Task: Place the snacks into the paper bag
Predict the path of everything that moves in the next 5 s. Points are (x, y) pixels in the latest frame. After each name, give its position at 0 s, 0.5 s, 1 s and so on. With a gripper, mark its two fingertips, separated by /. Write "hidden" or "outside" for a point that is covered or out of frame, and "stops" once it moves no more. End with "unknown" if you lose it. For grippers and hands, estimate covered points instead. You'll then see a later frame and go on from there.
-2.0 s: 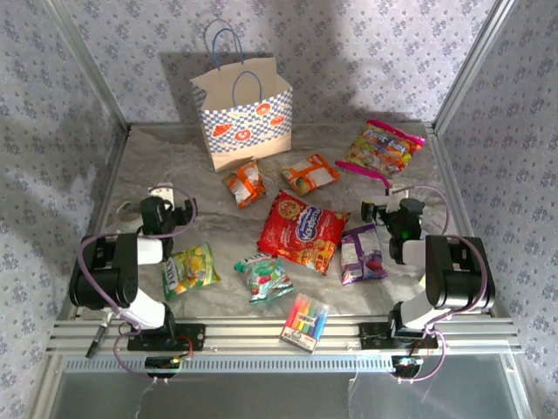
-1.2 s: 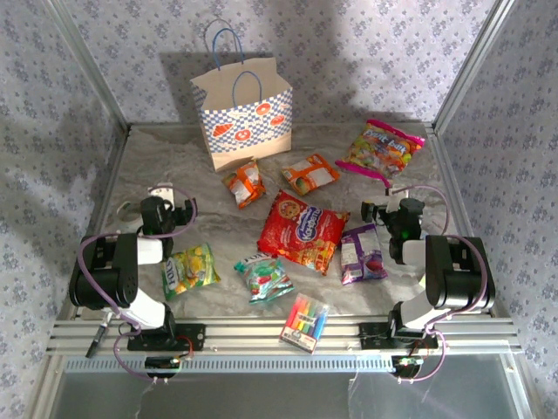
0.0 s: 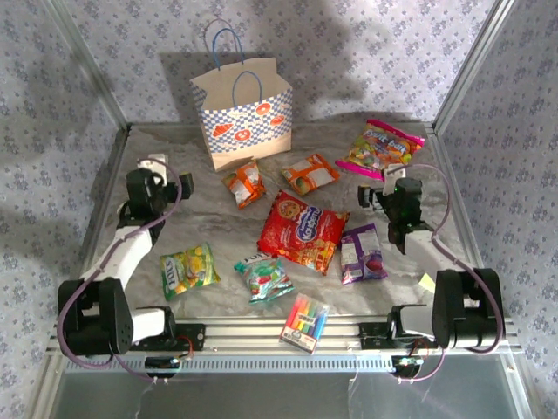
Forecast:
checkered paper bag with blue handles: (245, 115) (245, 115) (245, 115) (245, 115) (245, 115) (245, 115) (244, 115) (236, 116) (221, 121) (195, 140) (185, 155)
robot's left gripper: (154, 177)/(185, 175) (154, 144)/(183, 141) (157, 130)/(185, 125) (166, 110)/(192, 105) (179, 94)/(202, 89) (191, 103)/(211, 97) (198, 101)/(204, 99) (183, 104)/(183, 104) (168, 116)/(168, 116) (149, 131)/(149, 131) (154, 152)/(154, 152)
robot's right gripper: (364, 186)/(395, 184) (348, 175)/(380, 169) (337, 175)/(368, 166) (333, 178)/(364, 167) (329, 181)/(360, 168) (329, 181)/(360, 167) (329, 181)/(361, 167) (327, 183)/(357, 169) (321, 185)/(351, 170) (317, 188)/(346, 172) (313, 190)/(342, 174)

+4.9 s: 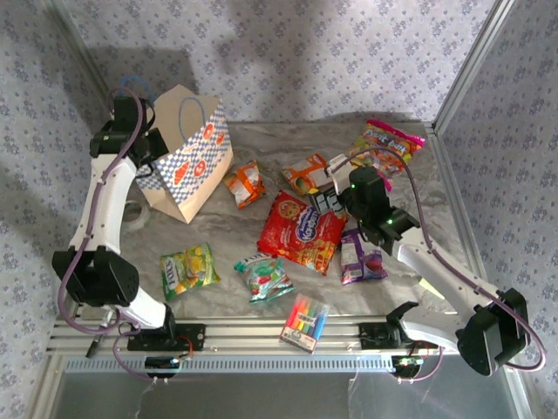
checkered paper bag with blue handles: (185, 154) (186, 159) (186, 164) stops
robot's left gripper: (151, 151)/(151, 150) (172, 157)/(172, 157) (189, 157)/(189, 157) (192, 162)/(195, 161) (180, 167)/(194, 162) (167, 168)/(184, 162) (163, 185)/(184, 180) (166, 223)/(189, 218) (175, 260)/(196, 253) (181, 275)/(207, 267) (188, 275)/(217, 271)
robot's right gripper: (314, 190)/(343, 173) (311, 192)/(339, 175) (312, 195)/(341, 178) (313, 197)/(341, 180) (310, 200)/(338, 183) (306, 198)/(334, 181) (300, 195)/(329, 178) (289, 201)/(316, 183) (281, 210)/(307, 190) (281, 212)/(308, 191) (288, 214)/(315, 194)

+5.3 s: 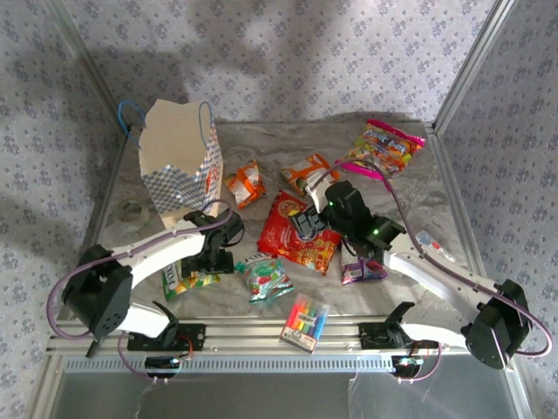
yellow-green candy packet: (189, 271) (190, 271) (193, 268) (197, 261) (200, 244) (195, 232) (187, 221) (165, 206) (157, 186) (161, 161) (169, 136)
robot's left gripper: (193, 274)/(222, 272) (196, 276)/(221, 276) (206, 277)/(212, 277) (206, 266)/(209, 266) (202, 252)/(205, 252) (200, 246)/(201, 246) (193, 239)/(195, 239) (169, 229)/(171, 229) (167, 200)/(169, 201) (171, 173)/(173, 174) (172, 148)/(174, 148)
robot's right gripper: (293, 212)/(320, 193) (295, 215)/(322, 196) (296, 215)/(324, 196) (296, 217)/(323, 198) (289, 210)/(316, 191) (270, 194)/(296, 174) (229, 168)/(254, 146) (202, 164)/(225, 145) (190, 151)/(210, 139) (199, 143)/(211, 137) (203, 140)/(210, 137)

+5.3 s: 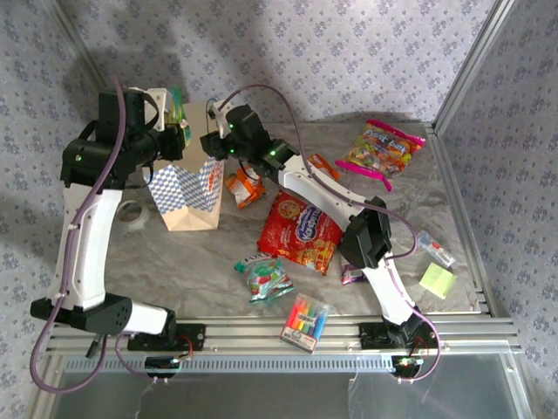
yellow-green candy packet: (173, 120) (180, 118) (184, 121) (189, 148) (194, 175) (199, 176) (194, 177) stops
robot's left gripper: (177, 136)/(179, 136) (184, 133)/(185, 133) (187, 138)/(189, 138) (185, 144)/(197, 144) (173, 138)/(191, 137) (155, 147)/(176, 145) (149, 156)/(170, 154) (139, 157)/(161, 154) (128, 165)/(150, 160) (129, 171)/(149, 165) (131, 172)/(150, 165)
robot's right gripper: (204, 140)/(211, 136) (204, 140)/(212, 137) (205, 140)/(214, 136) (206, 140)/(214, 136) (205, 141)/(214, 137) (199, 146)/(212, 140) (197, 150)/(216, 139) (200, 157)/(220, 144) (222, 156)/(243, 139) (266, 170)/(289, 155) (282, 167)/(306, 160)

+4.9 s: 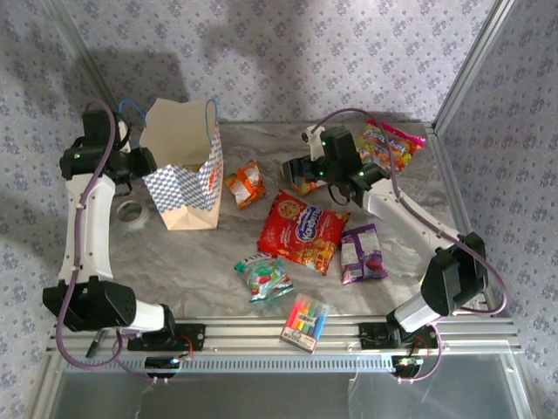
orange snack packet: (245, 183) (245, 183) (245, 183) (245, 183) (245, 184) (251, 183) (257, 177) (261, 165) (261, 155) (256, 145) (247, 134)
robot's left gripper: (129, 172)/(148, 165) (132, 166)/(150, 159) (130, 163)/(148, 155) (125, 160)/(144, 152) stops
robot's right gripper: (286, 167)/(311, 159) (268, 166)/(290, 163) (256, 173)/(276, 171) (248, 184)/(268, 183) (248, 188)/(263, 187) (254, 186)/(257, 186) (262, 181)/(264, 181) (269, 167)/(271, 167) (270, 159)/(271, 158) (268, 148)/(268, 148) (258, 142)/(258, 141)

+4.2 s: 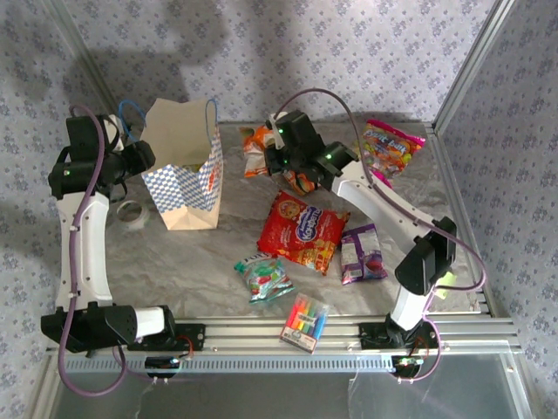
orange snack packet: (261, 151) (252, 140) (236, 130) (214, 123) (189, 120) (171, 118) (173, 118) (177, 122) (183, 130) hidden hidden
robot's left gripper: (126, 163)/(146, 154) (124, 163)/(144, 155) (128, 160)/(146, 151) (136, 161)/(148, 154) (138, 160)/(150, 153) (139, 160)/(151, 153) stops
robot's right gripper: (269, 154)/(270, 154) (265, 145)/(266, 145) (248, 141)/(248, 141) (226, 133)/(226, 133) (201, 135)/(202, 135) (184, 128)/(185, 127) (184, 126)/(186, 125) (187, 130)/(190, 128) (188, 132)/(193, 130) (185, 130)/(195, 125) (187, 138)/(198, 133)

